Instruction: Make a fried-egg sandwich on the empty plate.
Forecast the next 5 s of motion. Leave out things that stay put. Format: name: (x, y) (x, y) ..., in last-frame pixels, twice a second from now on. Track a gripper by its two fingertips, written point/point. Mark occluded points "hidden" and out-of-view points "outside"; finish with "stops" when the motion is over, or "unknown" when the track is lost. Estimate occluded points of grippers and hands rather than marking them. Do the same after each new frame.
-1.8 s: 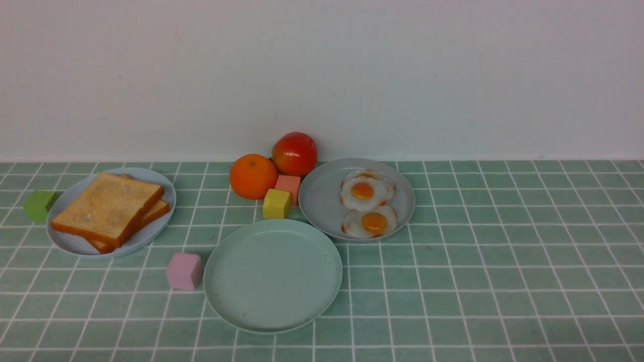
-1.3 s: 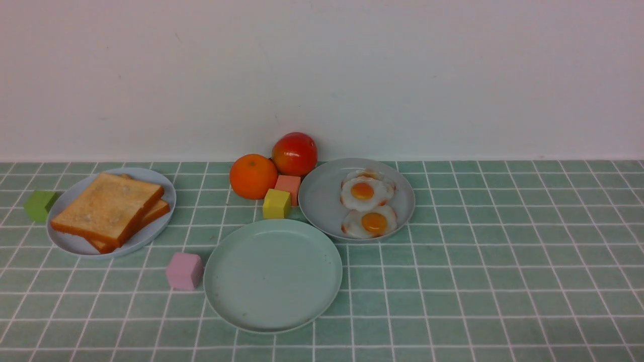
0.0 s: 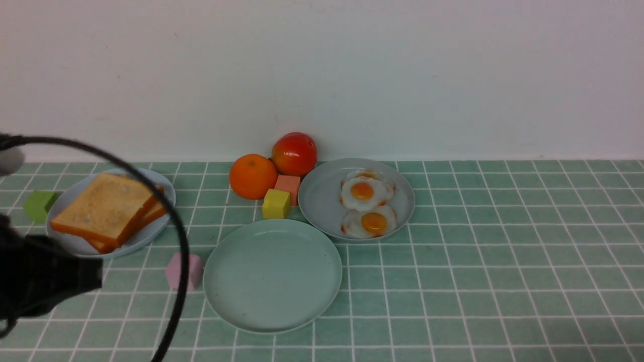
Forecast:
slice of toast: (109, 208) (109, 208) (109, 207) (109, 206) (109, 206) (109, 206) (109, 205) (105, 200) (190, 224) (258, 247) (272, 259)
robot's left gripper: (86, 278)/(86, 278) (123, 218)/(123, 218) (105, 206)/(123, 211) (108, 210)/(139, 219) (96, 190)/(129, 200) (104, 210)/(136, 220) (112, 222)/(142, 233) (118, 222)/(129, 227) (145, 184)/(152, 186) (265, 259)/(270, 265) (269, 275)/(288, 291)

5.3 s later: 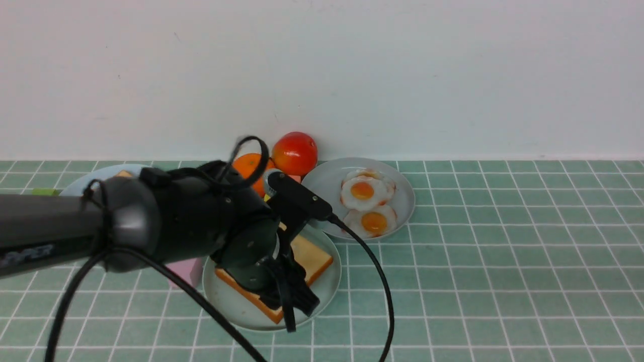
fried egg: (365, 192) (365, 192) (365, 192) (365, 192) (365, 192) (364, 192) (365, 173) (346, 178) (269, 256) (270, 259) (277, 267)
robot's left gripper: (265, 276)/(286, 294) (222, 182)/(222, 182) (65, 274)/(65, 274) (59, 241)/(59, 241) (59, 240)/(59, 240) (59, 240)/(59, 240) (59, 241)/(59, 241) (68, 277)/(69, 277) (64, 289)/(65, 290) (64, 295)/(66, 296) (109, 337)/(111, 337)
robot's right gripper: outside (521, 285)/(538, 284) (430, 218)/(445, 221) (383, 185)/(399, 190) (380, 187)/(395, 194) (378, 185)/(393, 193) (385, 185)/(388, 187) (384, 131)/(387, 133) (285, 226)/(288, 227) (288, 234)/(299, 240) (376, 198)/(390, 200)

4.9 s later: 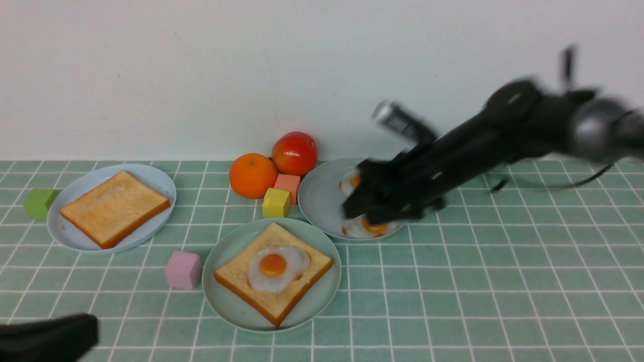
slice of toast: (116, 209) (116, 209) (116, 209) (116, 209) (111, 206) (180, 226) (261, 246) (267, 253) (273, 259) stops
robot's left gripper: (85, 327)/(88, 328) (162, 270)/(162, 270) (101, 209)/(104, 210) (103, 224)/(125, 237) (112, 231)/(117, 235) (164, 201)/(167, 203) (271, 270)/(275, 272) (278, 283)/(282, 286) (272, 273)/(296, 290) (254, 186)/(254, 186) (63, 335)/(63, 335)
robot's right gripper: (344, 213)/(365, 220) (493, 205)/(494, 205) (541, 241)/(542, 241) (542, 247)/(544, 246) (539, 249)/(541, 248) (538, 250)/(540, 249) (537, 252)/(540, 251) (535, 275)/(538, 273) (534, 292)/(538, 289) (605, 224)/(609, 221) outside

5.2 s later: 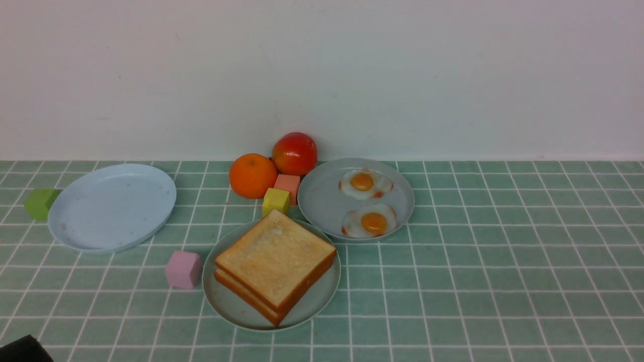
robot's left gripper: (36, 351)/(36, 351) outside outside outside outside (27, 356)/(27, 356) outside outside stops

